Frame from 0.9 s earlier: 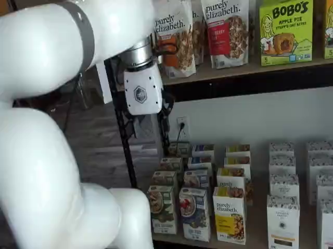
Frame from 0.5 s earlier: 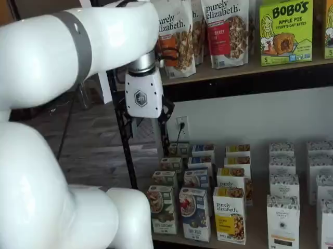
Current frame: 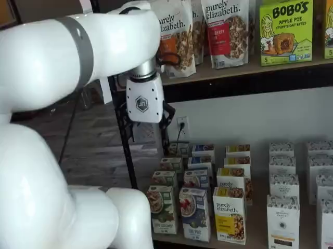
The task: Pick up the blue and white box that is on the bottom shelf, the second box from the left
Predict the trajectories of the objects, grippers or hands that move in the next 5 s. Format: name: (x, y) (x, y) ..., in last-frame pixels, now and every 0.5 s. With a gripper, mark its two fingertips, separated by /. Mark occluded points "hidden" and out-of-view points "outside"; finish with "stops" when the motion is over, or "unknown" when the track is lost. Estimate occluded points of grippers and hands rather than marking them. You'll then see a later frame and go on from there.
gripper: (137, 137)/(163, 140) (139, 145)/(165, 148) (141, 158)/(166, 161) (145, 170)/(169, 171) (151, 180)/(174, 180) (156, 186)/(179, 186) (158, 193)/(180, 194) (158, 197)/(179, 198) (159, 201)/(181, 202) (163, 203)/(184, 204) (164, 204)/(185, 205)

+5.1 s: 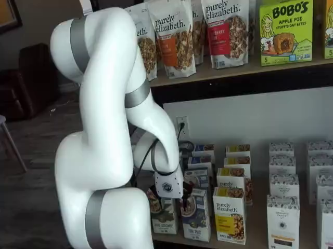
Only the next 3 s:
gripper: (165, 205)/(185, 205) (166, 204)/(187, 205) (168, 202)/(188, 202) (171, 201)/(191, 201) (174, 201)/(194, 202) (176, 202)/(195, 202) (177, 202)/(196, 202)

